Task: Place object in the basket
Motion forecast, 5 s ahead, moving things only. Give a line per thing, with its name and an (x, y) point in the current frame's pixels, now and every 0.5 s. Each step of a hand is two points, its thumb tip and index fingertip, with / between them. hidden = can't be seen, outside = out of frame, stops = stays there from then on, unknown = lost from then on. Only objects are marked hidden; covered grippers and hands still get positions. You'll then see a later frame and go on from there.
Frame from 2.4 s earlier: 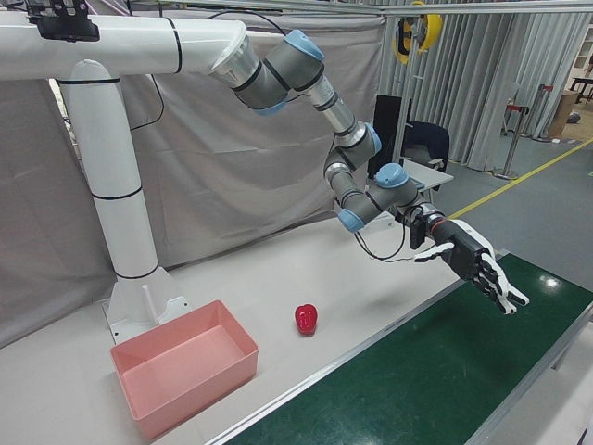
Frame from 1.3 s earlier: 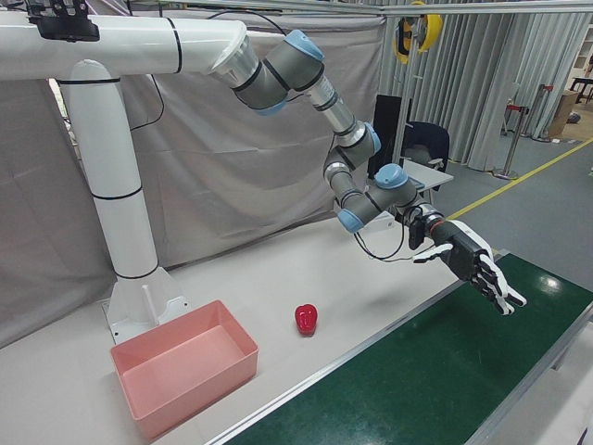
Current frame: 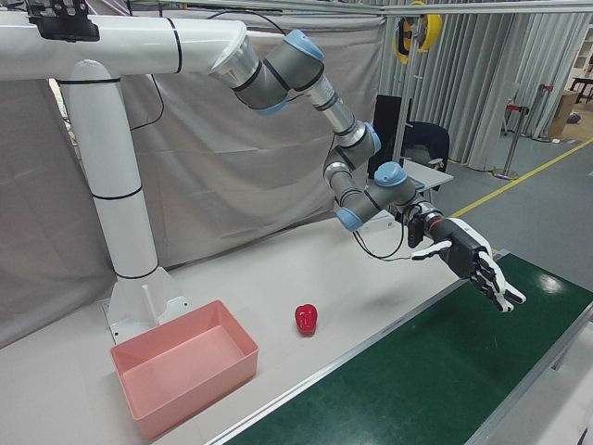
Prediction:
red plush toy: hidden hidden hidden hidden hidden (260, 443) (274, 443) (289, 443) (303, 442) (315, 440) (328, 437)
five-fingered robot hand: (411, 259)/(502, 293) (410, 256)/(500, 291) (409, 255)/(498, 289) (408, 257)/(498, 292) (407, 269)/(495, 308) (405, 280)/(492, 324) (399, 294)/(489, 342) (392, 309)/(486, 360) (386, 320)/(482, 374) (383, 326)/(478, 381) (381, 330)/(475, 386)

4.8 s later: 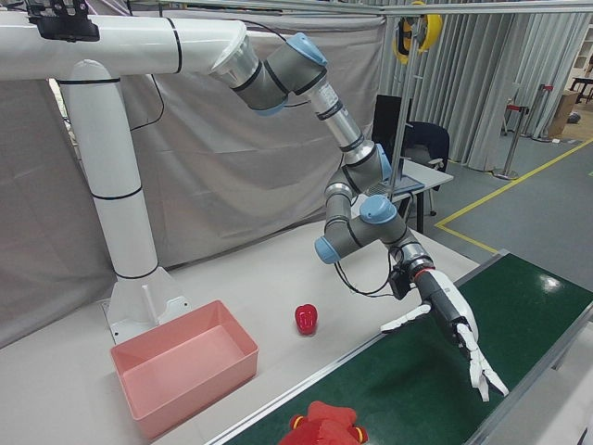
red plush toy: (323, 439) (336, 434) (349, 429) (361, 422) (373, 415) (383, 409) (393, 403) (402, 397) (411, 390) (416, 383) (421, 376)
five-fingered robot hand: (381, 330)/(475, 386) (382, 331)/(475, 386) (382, 331)/(475, 387) (382, 332)/(476, 388) (381, 332)/(474, 388) (382, 332)/(474, 389) (383, 333)/(475, 389) (384, 334)/(476, 390) (384, 343)/(474, 397) (387, 347)/(464, 391) (389, 352)/(453, 384)

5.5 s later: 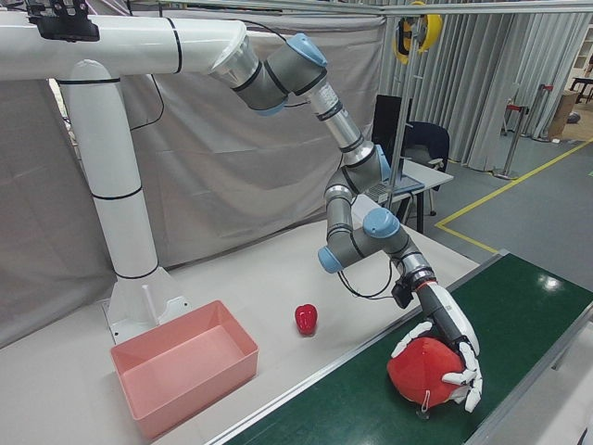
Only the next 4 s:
red plush toy: (426, 370) (421, 362) (366, 341) (303, 334) (237, 332) (198, 332) (194, 336) (187, 350) (181, 363)
five-fingered robot hand: (392, 356)/(443, 378) (392, 351)/(436, 365) (342, 323)/(380, 344) (285, 313)/(312, 339) (226, 310)/(240, 340) (189, 309)/(194, 347) (185, 305)/(188, 355) (198, 278)/(205, 327) (212, 252)/(222, 300)

